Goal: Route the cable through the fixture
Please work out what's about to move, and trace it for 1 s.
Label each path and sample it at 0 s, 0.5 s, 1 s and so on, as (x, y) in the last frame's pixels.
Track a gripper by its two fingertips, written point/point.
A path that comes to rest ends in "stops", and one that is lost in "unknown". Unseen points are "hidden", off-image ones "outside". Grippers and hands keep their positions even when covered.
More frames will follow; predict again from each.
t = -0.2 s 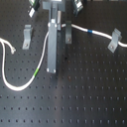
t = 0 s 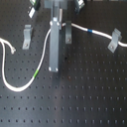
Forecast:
white cable: (45, 40) (44, 37) (43, 36)
robot gripper: (60, 29)/(60, 27) (57, 21)/(57, 19) (56, 20)/(57, 18)

